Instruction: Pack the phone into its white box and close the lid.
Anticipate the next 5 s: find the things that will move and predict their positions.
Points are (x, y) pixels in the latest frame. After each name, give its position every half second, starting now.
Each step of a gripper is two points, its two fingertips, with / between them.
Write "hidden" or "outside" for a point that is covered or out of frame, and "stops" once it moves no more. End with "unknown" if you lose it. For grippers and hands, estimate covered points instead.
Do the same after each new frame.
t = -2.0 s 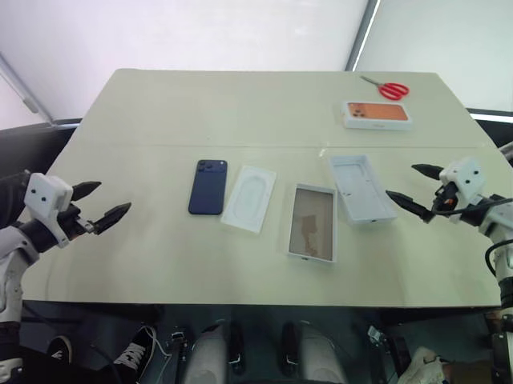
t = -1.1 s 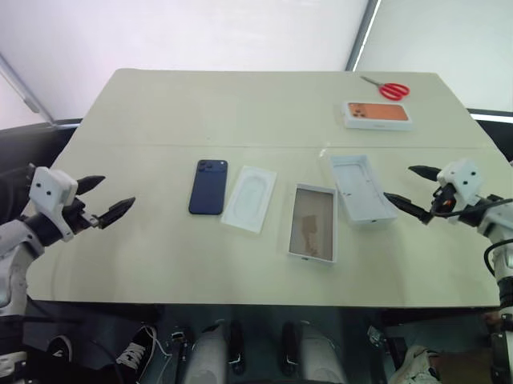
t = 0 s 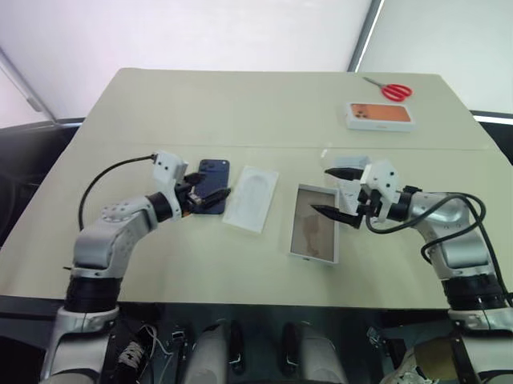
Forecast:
white insert tray: (249, 198) (250, 199) (251, 201) (251, 201) (251, 201) (257, 206) (259, 208) (260, 207) (254, 195) (248, 184) (252, 181)
white box base with brown interior: (313, 224) (313, 224) (313, 224) (313, 224) (313, 224) (313, 224) (313, 224) (313, 224) (313, 224) (310, 218) (302, 206)
left gripper: (206, 174)/(231, 189) (228, 176)/(246, 183) (244, 178)/(255, 176) (248, 185)/(257, 183) (254, 186)/(263, 184) (249, 198)/(255, 198) (248, 202)/(254, 201) (246, 202)/(250, 201) (239, 192)/(243, 191) (233, 183)/(237, 181) (237, 179)/(241, 177)
right gripper: (324, 171)/(310, 205) (327, 168)/(311, 202) (329, 167)/(312, 200) (329, 162)/(312, 195) (329, 162)/(313, 195) (329, 162)/(311, 194) (328, 163)/(310, 195) (324, 170)/(308, 202) (314, 201)/(304, 235) (304, 234)/(299, 259) (305, 226)/(299, 235)

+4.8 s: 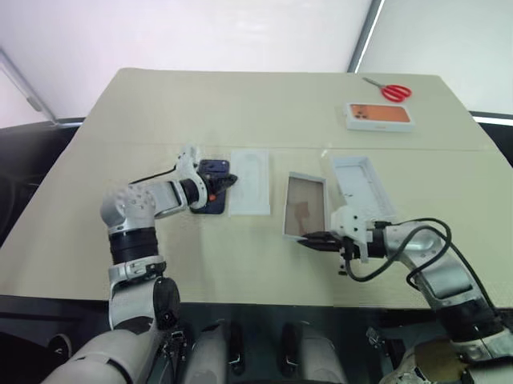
white insert tray: (249, 182) (256, 180) (263, 178) (272, 181) (279, 185) (281, 188) (284, 192) (283, 192) (281, 192) stops
white box base with brown interior: (305, 208) (296, 202) (287, 197) (283, 194) stops
left gripper: (234, 179)/(238, 178) (241, 178)/(245, 176) (248, 176)/(251, 174) (256, 179)/(260, 177) (266, 182)/(272, 179) (274, 175)/(284, 172) (271, 167)/(283, 166) (232, 161)/(251, 175) (216, 157)/(239, 177) (202, 159)/(225, 176) (177, 175)/(200, 179)
right gripper: (302, 235)/(297, 241) (310, 212)/(302, 225) (318, 189)/(308, 210) (325, 177)/(313, 201) (327, 177)/(315, 200) (323, 175)/(310, 199) (313, 172)/(302, 192) (285, 174)/(284, 183) (271, 185)/(275, 188) (266, 177)/(269, 180) (234, 172)/(236, 176)

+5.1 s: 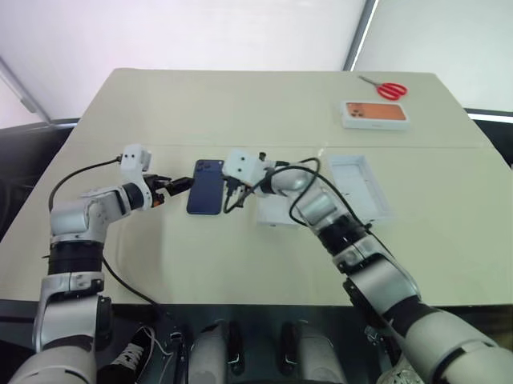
dark blue phone: (208, 187) (208, 187) (208, 187) (209, 185) (210, 186) (212, 182) (208, 176) (210, 169) (213, 170) stops
left gripper: (172, 179)/(195, 180) (185, 184)/(196, 181) (192, 184)/(208, 178) (203, 185)/(217, 179) (209, 191)/(215, 188) (212, 191)/(217, 189) (211, 187)/(214, 184) (214, 182)/(217, 178) (217, 181)/(221, 178) stops
right gripper: (224, 174)/(225, 178) (224, 184)/(225, 188) (222, 185)/(224, 189) (223, 185)/(224, 190) (222, 186)/(224, 190) (224, 185)/(224, 192) (235, 169)/(227, 198) (276, 202)/(273, 231) (280, 215)/(278, 227) (278, 214)/(276, 227) (276, 215)/(274, 224)

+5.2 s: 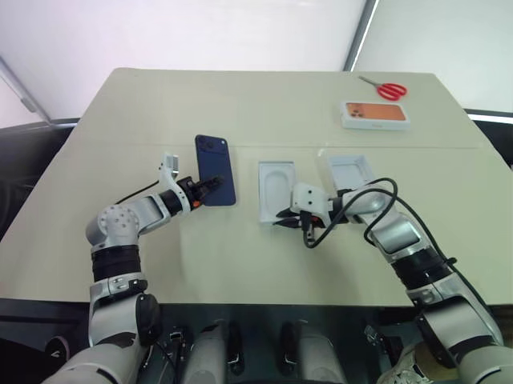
dark blue phone: (216, 170) (216, 171) (219, 167) (224, 164) (247, 180) (255, 196) (261, 202) (260, 204) (260, 204) (276, 204) (304, 203)
white insert tray: (278, 191) (275, 192) (267, 198) (260, 204) (260, 204) (260, 204) (260, 204) (260, 204) (260, 204) (276, 204) (304, 203)
white box base with brown interior: (278, 194) (275, 194) (267, 200) (260, 206) (260, 206) (260, 206) (260, 206) (260, 206) (260, 206) (276, 205) (304, 205)
left gripper: (220, 182)/(223, 179) (219, 183)/(223, 179) (223, 179)/(227, 176) (228, 176)/(232, 173) (250, 192)/(254, 189) (254, 204)/(259, 201) (248, 203)/(257, 198) (228, 194)/(240, 188) (229, 203)/(234, 201) (252, 199)/(256, 197) (280, 198)/(283, 196)
right gripper: (276, 215)/(273, 223) (271, 216)/(268, 224) (262, 216)/(259, 234) (253, 216)/(251, 245) (300, 175)/(292, 201) (301, 180)/(292, 204) (296, 182)/(287, 206) (292, 179)/(283, 204) (286, 202)/(285, 204) (299, 200)/(297, 203) (325, 190)/(325, 193)

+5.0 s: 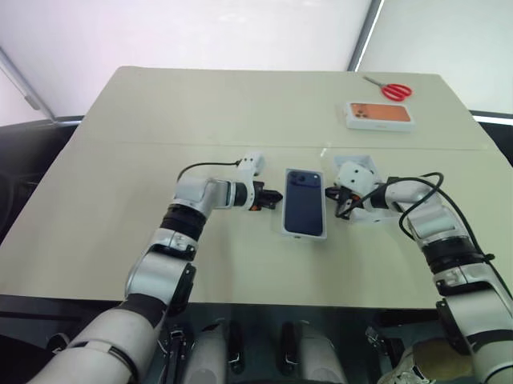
dark blue phone: (304, 203) (311, 199) (316, 197) stops
white insert tray: (304, 203) (311, 199) (316, 197) stops
white box base with brown interior: (304, 205) (311, 201) (316, 199) stops
white box lid with blue phone picture: (365, 189) (369, 185) (373, 183) (373, 182) (372, 184) (376, 190) (379, 193) (383, 198) stops
left gripper: (280, 198)/(283, 196) (286, 194)/(289, 192) (289, 191)/(292, 189) (257, 164)/(261, 163) (247, 161)/(250, 163) (237, 161)/(241, 162) (231, 164)/(236, 166) (229, 164)/(235, 168) (214, 154)/(233, 172) (210, 152)/(228, 181) (223, 160)/(240, 188)
right gripper: (325, 190)/(325, 193) (331, 185)/(330, 189) (334, 182)/(333, 185) (349, 176)/(347, 179) (382, 198)/(380, 200) (377, 212)/(375, 215) (379, 212)/(377, 215) (379, 208)/(376, 214) (384, 152)/(367, 182) (385, 188)/(359, 194) (374, 193)/(349, 195)

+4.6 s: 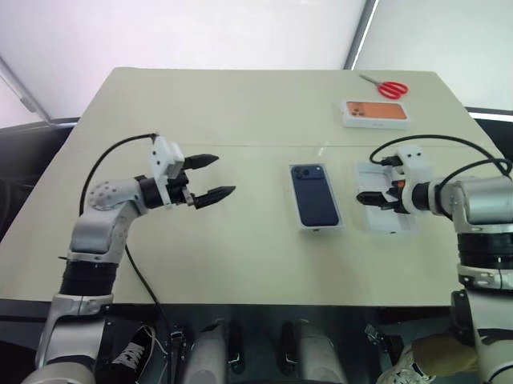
white box lid with blue phone picture: (385, 198) (386, 198) (388, 198) (385, 188) (344, 151) (300, 153) (276, 185) (286, 188) (300, 192) (309, 200) (312, 199)
left gripper: (219, 158)/(236, 187) (224, 160)/(241, 188) (225, 161)/(243, 188) (224, 161)/(242, 188) (224, 161)/(243, 187) (235, 168)/(247, 183) (254, 179)/(257, 181) (273, 183)/(277, 185) (286, 183)/(290, 185) (283, 192)/(286, 194) (274, 202)/(277, 203)
right gripper: (383, 193)/(356, 197) (372, 193)/(348, 194) (364, 196)/(349, 193) (360, 188)/(353, 181) (330, 149)/(324, 144) (293, 151)/(289, 148) (273, 182)/(269, 179) (297, 170)/(290, 164) (335, 151)/(328, 145) (341, 162)/(337, 159) (335, 177)/(332, 175)

